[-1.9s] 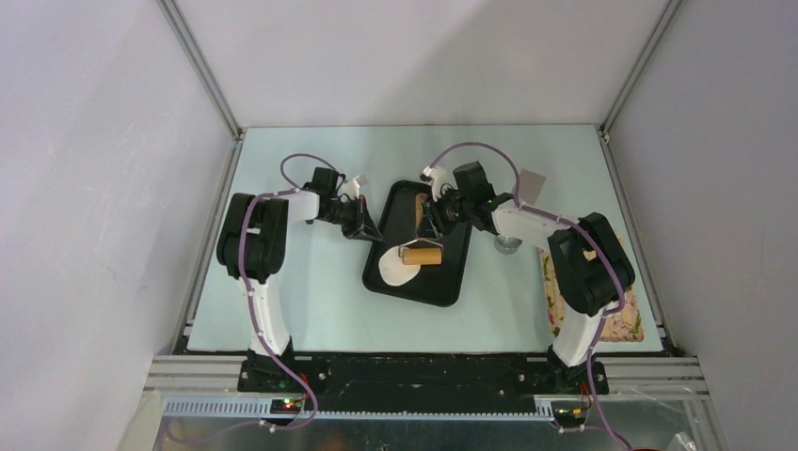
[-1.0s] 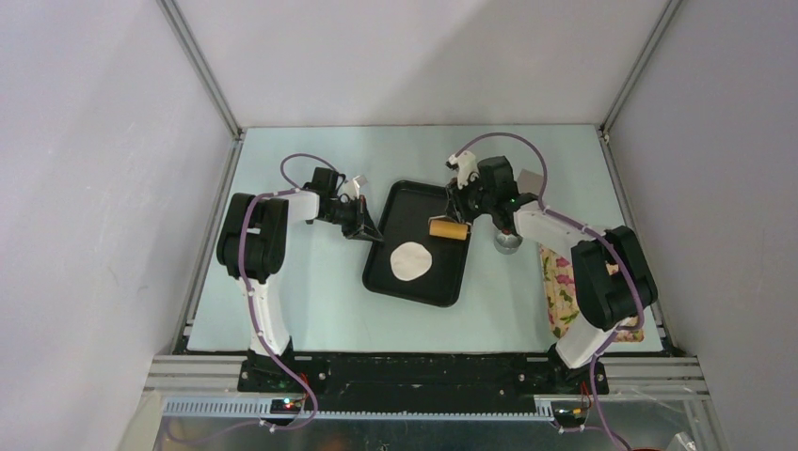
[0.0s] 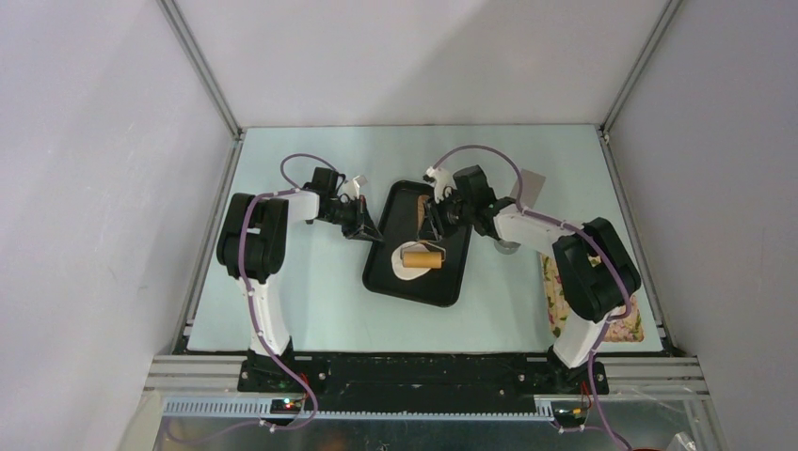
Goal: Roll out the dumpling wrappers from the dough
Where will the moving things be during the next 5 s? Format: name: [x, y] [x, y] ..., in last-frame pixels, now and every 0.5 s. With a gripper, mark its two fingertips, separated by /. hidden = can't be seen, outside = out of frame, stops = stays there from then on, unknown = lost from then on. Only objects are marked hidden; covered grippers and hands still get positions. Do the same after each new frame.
wooden dough roller: [421, 240] [425, 216] [440, 203] [482, 170] [495, 175] [495, 181] stops
robot's right gripper: [419, 235]/[424, 232] [422, 212]/[428, 208] [433, 198]/[439, 194] [477, 154]/[485, 153] [494, 164]/[501, 165] [498, 160]/[524, 161] [477, 187]/[501, 167] [475, 225]/[491, 214] [502, 237]/[515, 228] [505, 235]/[517, 224] [500, 252]/[507, 246]

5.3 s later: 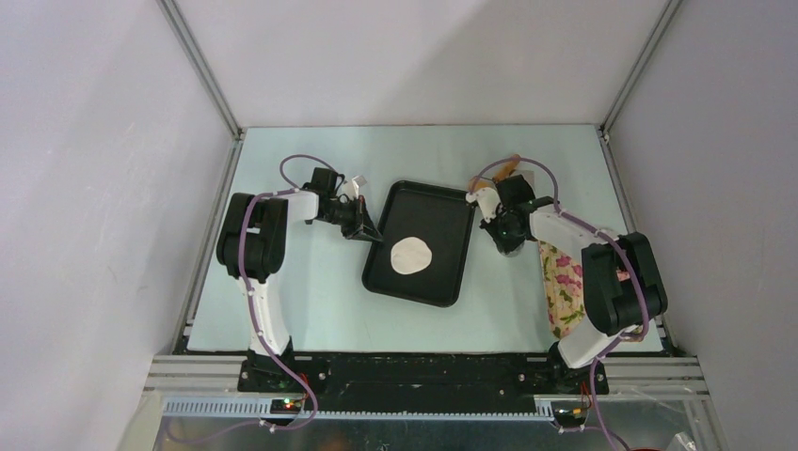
metal ring cutter: [510, 243] [489, 220] [437, 229] [414, 243] [410, 250] stops
robot's right gripper: [500, 249]/[500, 249] [481, 222]/[481, 222] [425, 225]/[425, 225] [407, 248]/[407, 248] [411, 255]/[411, 255] [411, 261]/[411, 261] [409, 266]/[411, 259] [403, 266]/[414, 236] [406, 257]/[421, 232] [407, 264]/[421, 240] [408, 267]/[419, 243]

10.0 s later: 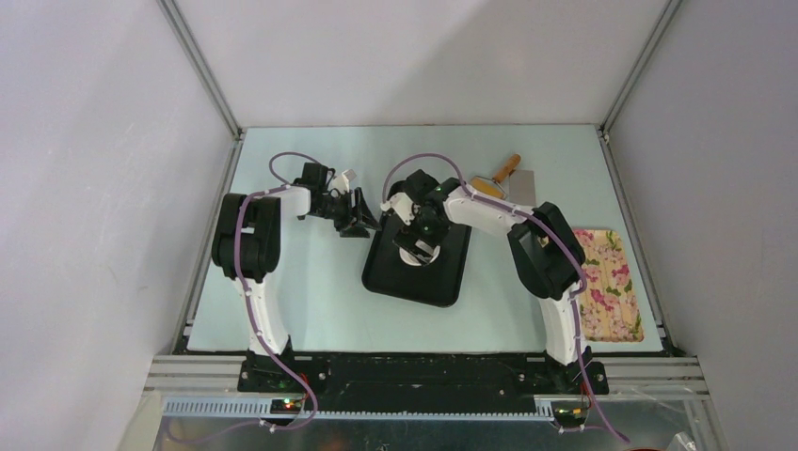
robot's right gripper: [423, 262]/[438, 237] [417, 261]/[432, 235] [414, 257]/[427, 233] [415, 256]/[426, 236] [416, 255]/[427, 236] [416, 256]/[427, 236] [421, 256]/[430, 235] [419, 257]/[430, 237] [417, 254]/[430, 235] [415, 256]/[427, 237] [410, 248]/[422, 229]

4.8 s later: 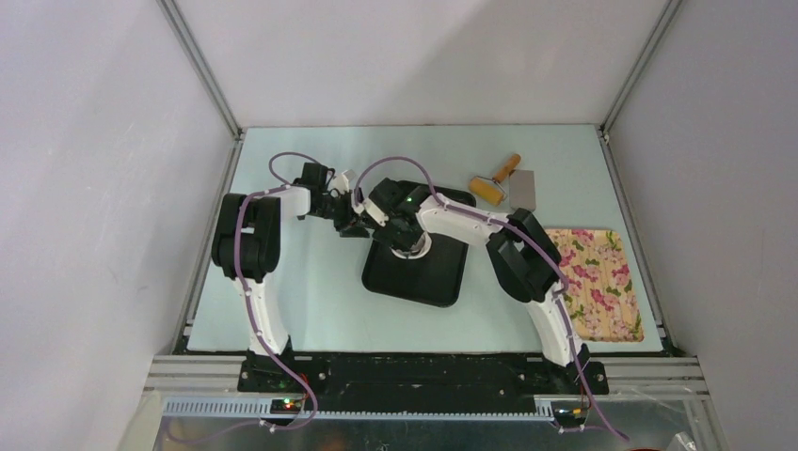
metal ring cutter: [411, 240] [423, 244] [425, 247] [426, 250] [426, 249] [422, 243] [421, 242] [419, 241] [420, 240] [425, 244] [426, 249]
robot's right gripper: [408, 251]/[419, 231] [422, 254]/[431, 234] [422, 258]/[429, 237] [424, 260]/[429, 238] [425, 262]/[430, 240] [418, 251]/[429, 231] [417, 249]/[427, 229] [412, 258]/[419, 236] [425, 245]/[434, 224] [425, 257]/[431, 235] [423, 261]/[429, 239]

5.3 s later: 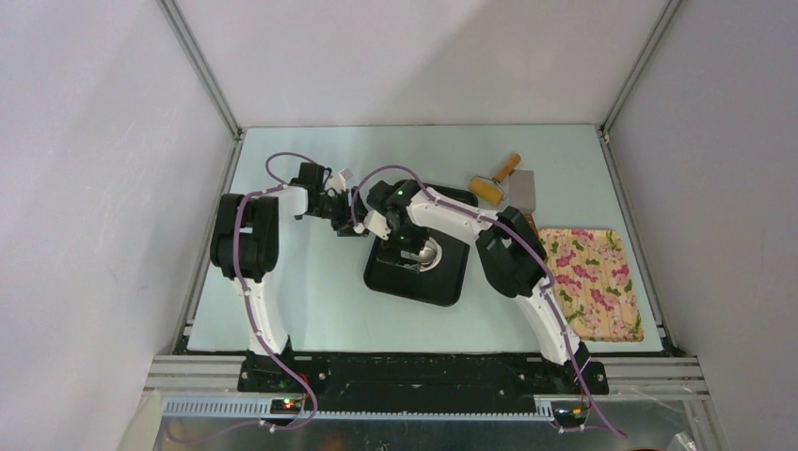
robot's left gripper: [366, 234]/[377, 227] [366, 234]/[377, 227] [366, 234]/[376, 227] [372, 205]/[383, 204] [402, 233]/[408, 233] [407, 244]/[413, 245] [410, 249]/[411, 249] stops
robot's right gripper: [417, 270]/[426, 241] [421, 253]/[433, 224] [421, 258]/[438, 233] [435, 242]/[449, 232] [436, 248]/[441, 245] [434, 252]/[438, 250] [436, 252]/[436, 252] [435, 253]/[436, 253] [432, 246]/[435, 245] [431, 251]/[434, 249] [427, 253]/[430, 252]

